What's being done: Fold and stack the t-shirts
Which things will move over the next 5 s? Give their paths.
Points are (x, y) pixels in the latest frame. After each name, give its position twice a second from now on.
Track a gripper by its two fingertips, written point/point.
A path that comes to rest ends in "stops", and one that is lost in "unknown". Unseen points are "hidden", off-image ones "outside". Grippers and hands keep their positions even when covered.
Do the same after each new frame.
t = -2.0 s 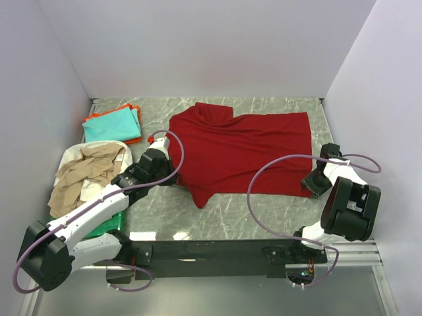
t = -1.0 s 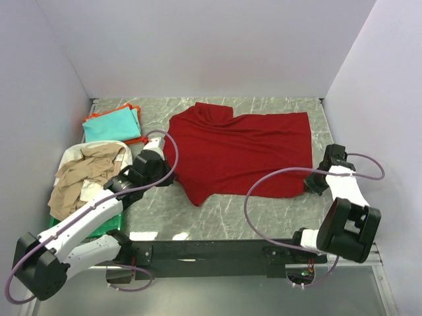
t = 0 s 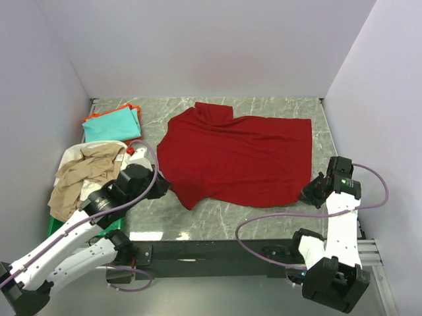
dark red t-shirt: (233, 159) (235, 160) (235, 154) (234, 148) (233, 146) stops
left gripper: (171, 186)/(169, 189) (178, 182)/(175, 185) (178, 164)/(175, 167) (181, 148)/(179, 151) (181, 136)/(179, 139) (180, 130)/(177, 133) (183, 128)/(178, 131) (185, 129)/(174, 135) (178, 151)/(166, 156) (173, 161)/(163, 167) (170, 162)/(163, 167)
right gripper: (301, 193)/(302, 196) (299, 189)/(301, 192) (302, 174)/(304, 177) (303, 162)/(305, 164) (303, 155)/(305, 159) (305, 149)/(307, 153) (303, 148)/(307, 154) (302, 147)/(309, 158) (303, 160)/(311, 171) (304, 167)/(312, 179) (304, 170)/(310, 180)

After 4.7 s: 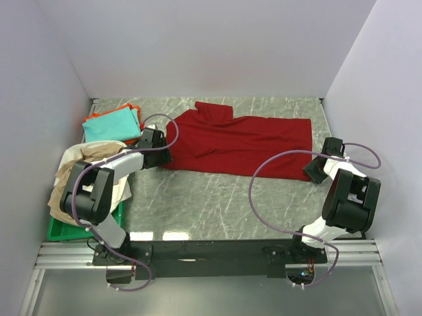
dark red t-shirt: (233, 143) (234, 144) (232, 147) (229, 153) (226, 158) stops
left gripper: (172, 161)/(162, 167) (169, 164)/(164, 167) (164, 167)/(161, 170) (158, 173)/(156, 176) (154, 176)/(151, 180) (168, 180)/(160, 186) (183, 177)/(175, 184) (188, 177)/(181, 183) (190, 177)/(185, 184) (193, 174)/(190, 178) (197, 169)/(195, 172)
right gripper: (303, 169)/(312, 180) (304, 171)/(309, 179) (303, 176)/(307, 182) (304, 184)/(307, 189) (304, 187)/(307, 192) (305, 178)/(311, 187) (304, 172)/(311, 182) (303, 170)/(311, 180) (302, 169)/(310, 179) stops

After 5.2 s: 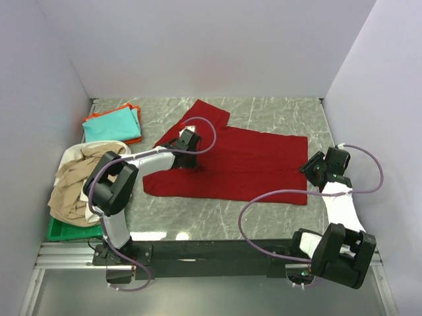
left gripper: (200, 166)/(197, 169) (202, 158)/(199, 161) (203, 157)/(201, 159) (205, 157)/(203, 159) (207, 157)/(203, 159) (209, 156)/(202, 158) (211, 155)/(202, 156) (210, 156)/(200, 159) (190, 157)/(180, 161) (178, 155)/(168, 160) (175, 157)/(165, 163)

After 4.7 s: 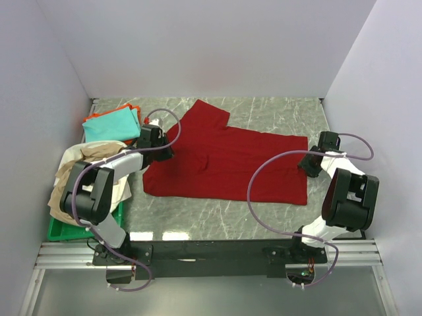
left gripper: (174, 155)/(164, 161) (176, 159)/(166, 165) (176, 160)/(167, 165) (176, 160)/(167, 165) (175, 160)/(166, 165) (171, 160)/(164, 165) (165, 159)/(160, 163) (163, 157)/(160, 161) (163, 156)/(160, 160) (163, 156)/(159, 161) (174, 153)/(165, 158)
right gripper: (298, 165)/(307, 176) (296, 166)/(305, 175) (296, 165)/(304, 173) (298, 164)/(304, 171) (300, 165)/(304, 171) (299, 167)/(304, 173) (299, 168)/(304, 174) (300, 168)/(304, 174) (300, 169)/(304, 174) (300, 167)/(306, 174) (290, 155)/(299, 162)

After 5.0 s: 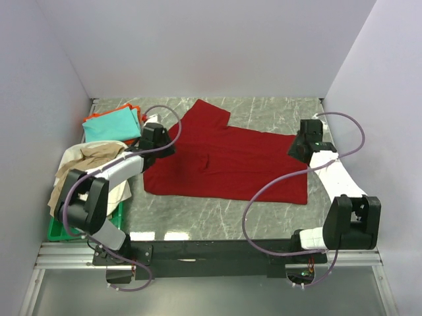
dark red t-shirt: (224, 161) (224, 161) (224, 164) (224, 167) (224, 168) (224, 168) (219, 176) (217, 180) stops
left gripper: (175, 152)/(166, 157) (182, 164)/(173, 169) (178, 175)/(170, 182) (173, 187)/(165, 193) (182, 172)/(173, 180) (186, 178)/(177, 186) (180, 192)/(171, 200) (177, 187)/(168, 196) (180, 157)/(169, 165) (185, 125)/(174, 130) (188, 119)/(177, 123)
right gripper: (288, 153)/(298, 161) (264, 172)/(273, 179) (259, 183)/(269, 189) (262, 194)/(272, 201) (255, 184)/(267, 191) (241, 188)/(253, 194) (235, 200)/(248, 204) (240, 194)/(253, 199) (266, 160)/(278, 166) (294, 143)/(303, 150) (295, 147)/(302, 154)

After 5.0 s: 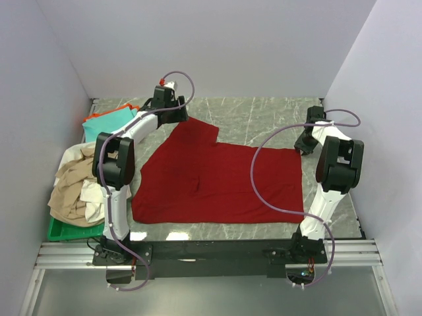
dark red t-shirt: (216, 180) (216, 180) (216, 180) (216, 180) (216, 180) (216, 180) (216, 180) (217, 180) (220, 169) (221, 166) (221, 169)
left gripper: (188, 119)/(177, 122) (189, 117)/(177, 120) (189, 117)/(179, 120) (190, 113)/(180, 117) (193, 114)/(183, 117) (192, 117)/(185, 119) (190, 117)/(186, 119) (190, 116)/(187, 118) (191, 106)/(188, 108) (186, 99)/(183, 102) (176, 121)/(173, 124)
right gripper: (295, 147)/(302, 154) (295, 146)/(301, 153) (296, 147)/(301, 152) (296, 147)/(300, 152) (296, 147)/(300, 152) (295, 147)/(299, 151) (295, 147)/(299, 151) (296, 146)/(299, 150) (299, 132)/(302, 135) (297, 134)/(300, 137) (298, 144)/(301, 148)

